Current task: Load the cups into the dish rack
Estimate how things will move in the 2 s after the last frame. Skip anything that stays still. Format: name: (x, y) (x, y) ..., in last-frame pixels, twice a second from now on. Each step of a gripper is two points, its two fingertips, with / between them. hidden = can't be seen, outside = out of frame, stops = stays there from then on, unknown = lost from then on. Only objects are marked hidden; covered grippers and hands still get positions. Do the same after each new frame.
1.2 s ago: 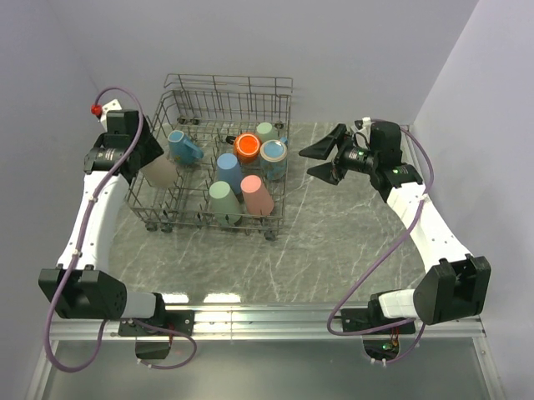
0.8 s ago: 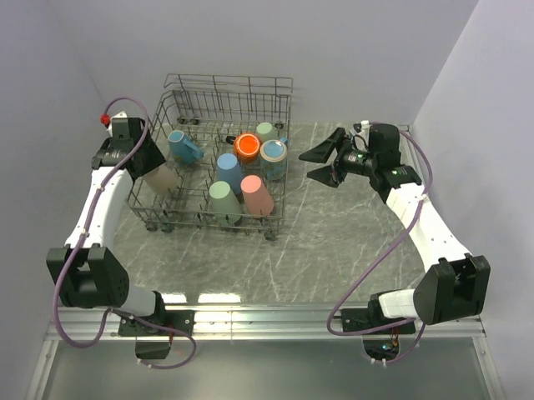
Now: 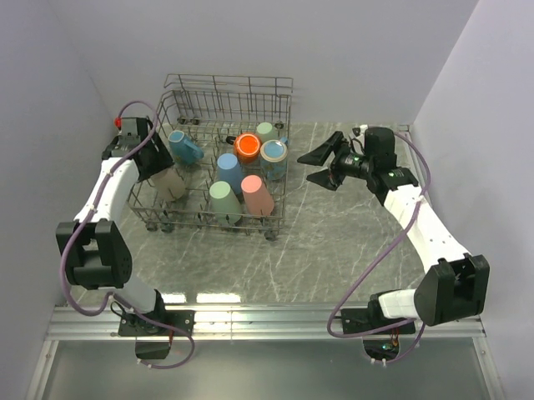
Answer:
robot's left gripper: (150, 176)/(169, 166) (135, 176)/(161, 157) (149, 187)/(175, 172) (145, 191)/(172, 176) (109, 208)/(140, 193)
robot's right gripper: (299, 160)/(307, 177) (307, 172)/(317, 189) (328, 204)/(337, 222) (322, 210)/(338, 220) (339, 248)/(356, 244)

